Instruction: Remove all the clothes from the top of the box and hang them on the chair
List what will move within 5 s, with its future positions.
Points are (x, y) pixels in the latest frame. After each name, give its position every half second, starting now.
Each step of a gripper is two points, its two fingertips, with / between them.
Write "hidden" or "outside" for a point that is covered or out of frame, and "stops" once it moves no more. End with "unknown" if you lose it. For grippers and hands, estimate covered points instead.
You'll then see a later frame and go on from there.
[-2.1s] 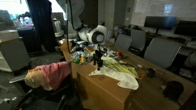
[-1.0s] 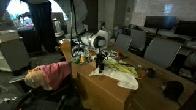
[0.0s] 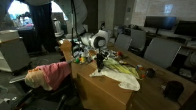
white cloth: (118, 78) (110, 74) (102, 69) (94, 64) (82, 59) (71, 58) (60, 60) (54, 61) (51, 65) (49, 65) (45, 63)
gripper: (99, 72)/(98, 71) (98, 70)/(98, 69) (92, 60)/(92, 60) (84, 48)/(84, 47) (76, 39)/(75, 39) (65, 37)/(64, 37) (52, 36)/(52, 35) (42, 38)/(41, 38) (41, 45)/(40, 44) (37, 43)/(36, 43) (29, 38)/(27, 38)

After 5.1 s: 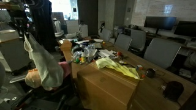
white cloth: (45, 63) (44, 64) (44, 64) (46, 69) (48, 72) (50, 74) stops
gripper: (28, 38)/(27, 38) (27, 39)/(25, 39) (28, 40)/(26, 40) (30, 39)/(27, 39) (36, 37)/(25, 37) (51, 33)/(39, 32) (70, 28)/(60, 25) (84, 28)/(76, 26) (95, 38)/(89, 36) (100, 44)/(94, 42) (101, 53)/(96, 50)

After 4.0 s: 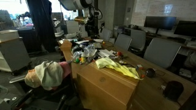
pale green cloth: (105, 63) (105, 63) (105, 63) (105, 63) (105, 63) (105, 63) (105, 63) (106, 63) (106, 62) (106, 59) (100, 54)
gripper: (95, 38)/(89, 36) (100, 44)/(94, 42) (101, 53)/(96, 50) (99, 61)/(95, 57) (98, 63)/(94, 58) (99, 64)/(94, 60) (98, 66)/(95, 63) (97, 66)/(96, 64) (96, 65)/(96, 65) (98, 57)/(98, 57) (97, 43)/(97, 43)

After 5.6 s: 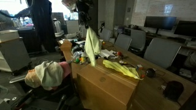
pale green cloth: (92, 45) (75, 42) (61, 47) (51, 53) (49, 58) (48, 62) (48, 65) (46, 64) (44, 64) (43, 65) (43, 66)
gripper: (87, 28)/(87, 28) (69, 25)/(69, 25) (52, 28)/(52, 28) (40, 34)/(40, 34) (39, 38)/(38, 38) (40, 43)/(40, 43) (40, 46)/(40, 46) (37, 44)/(37, 44) (36, 45)/(36, 45) (34, 48)/(34, 49) (34, 48)/(34, 48)

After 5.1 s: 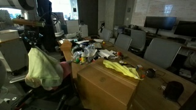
gripper: (34, 48)/(34, 48) (35, 49)/(35, 49) (40, 51)/(39, 51) (42, 52)/(39, 52) (45, 51)/(35, 50) (51, 46)/(39, 43) (67, 32)/(57, 29) (84, 25)/(75, 24) (94, 26)/(86, 25) (101, 29)/(94, 28) (104, 39)/(97, 37)

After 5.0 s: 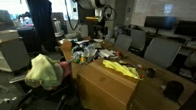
gripper: (104, 39)/(97, 37) (101, 47)/(95, 44) (102, 53)/(96, 49) (105, 60)/(99, 56) (106, 62)/(100, 59) (105, 63)/(100, 59) (103, 64)/(98, 60) (103, 65)/(99, 61) (105, 65)/(101, 62) (108, 66)/(104, 63) (109, 66)/(106, 63)

